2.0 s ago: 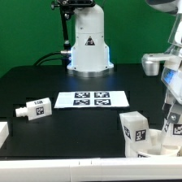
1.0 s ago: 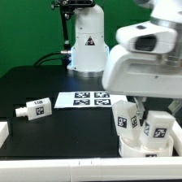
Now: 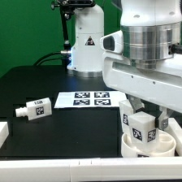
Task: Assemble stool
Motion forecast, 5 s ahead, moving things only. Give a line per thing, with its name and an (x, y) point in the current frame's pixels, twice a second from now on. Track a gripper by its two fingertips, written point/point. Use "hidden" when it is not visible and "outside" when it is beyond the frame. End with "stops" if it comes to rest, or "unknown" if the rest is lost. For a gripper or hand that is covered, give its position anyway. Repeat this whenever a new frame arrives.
white stool leg: (143, 132) (143, 133) (146, 134) (146, 133) (146, 133) (147, 133) (147, 133) (147, 133) (147, 133) (149, 133) (147, 134)
gripper: (142, 119)/(158, 125) (148, 120)/(156, 128) (155, 121)/(155, 128) (151, 109)/(169, 118) (141, 109)/(177, 113) (134, 109)/(176, 107) (135, 112)/(168, 104) (134, 117)/(161, 107) (137, 135)/(161, 124) (141, 131)/(156, 128) (138, 131)/(158, 132)

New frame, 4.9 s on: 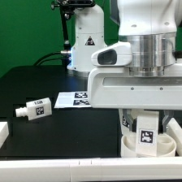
round white stool seat: (148, 147) (148, 147) (152, 147) (152, 147) (152, 147) (152, 147) (152, 147) (152, 147) (152, 147) (152, 147) (148, 147)
white stool leg: (147, 134) (148, 134) (154, 134) (158, 134) (160, 134) (160, 134) (160, 134) (160, 134) (160, 134) (159, 135) (156, 137)
gripper: (138, 131)/(158, 132) (140, 129)/(159, 132) (153, 129)/(162, 134) (161, 129)/(160, 135) (162, 127)/(159, 137) (162, 107)/outside (155, 108)/outside (152, 110)/outside (156, 125)/outside (152, 128)/(167, 116) (148, 129)/(159, 120)

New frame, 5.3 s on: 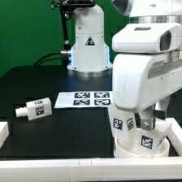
round white stool seat: (142, 148) (147, 145) (151, 145) (152, 146) (150, 147) (149, 147) (149, 147) (149, 147) (150, 146) (152, 145) (153, 147)
white stool leg: (122, 123) (126, 122) (132, 119) (132, 124) (130, 130) (129, 131) (129, 131) (129, 131) (130, 129) (131, 125) (132, 121)
white stool leg: (152, 138) (151, 138) (151, 138) (161, 136) (169, 133) (169, 133) (169, 133) (169, 133) (169, 133) (167, 134) (155, 136)
gripper: (150, 127)/(158, 121) (142, 125)/(161, 123) (139, 124)/(160, 124) (152, 124)/(169, 127) (156, 124)/(171, 127) (154, 114)/outside (163, 120)/outside (163, 124)/outside (162, 136)/outside (163, 133)/(178, 129) (146, 134)/(167, 134)

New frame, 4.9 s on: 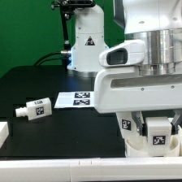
white stool leg: (129, 122) (143, 117) (144, 117) (145, 118) stops
white stool leg: (158, 136) (143, 135) (140, 135) (137, 134) (135, 133) stops
gripper: (147, 135)/(168, 133) (135, 132)/(152, 136) (130, 131)/(143, 136) (110, 108)/(137, 113) (105, 109)/(132, 114) (81, 101)/(109, 104) (60, 99)/(90, 99) (54, 99)/(86, 97) (46, 100)/(72, 93) (44, 100)/(65, 93) (37, 100)/(48, 90)

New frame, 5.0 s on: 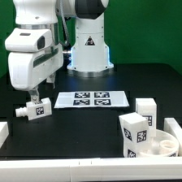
white stool leg: (36, 109) (35, 109) (32, 107) (30, 107) (31, 107) (31, 107) (31, 107) (31, 107) (35, 106) (51, 105) (58, 110)
gripper: (37, 100)/(48, 90) (36, 103)/(39, 93) (31, 108)/(31, 99) (29, 102)/(29, 100) (29, 101)/(29, 101) (29, 103)/(30, 99) (29, 108)/(33, 97) (26, 112)/(31, 101) (26, 109)/(32, 103) (40, 105)/(53, 102) (53, 111)/(65, 111)

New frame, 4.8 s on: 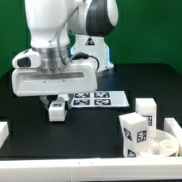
white stool leg: (58, 109) (58, 111) (59, 111) (59, 111) (59, 111) (59, 111) (60, 109) (65, 101) (70, 86) (101, 72) (124, 64)
gripper: (50, 109)/(64, 108) (52, 111)/(69, 111) (47, 105)/(72, 104) (52, 102)/(77, 100) (37, 103)/(62, 101) (42, 112)/(67, 111) (51, 112)/(67, 112) (57, 93)/(71, 92) (57, 85)/(73, 82) (114, 55)/(133, 53) (122, 56)/(141, 54)

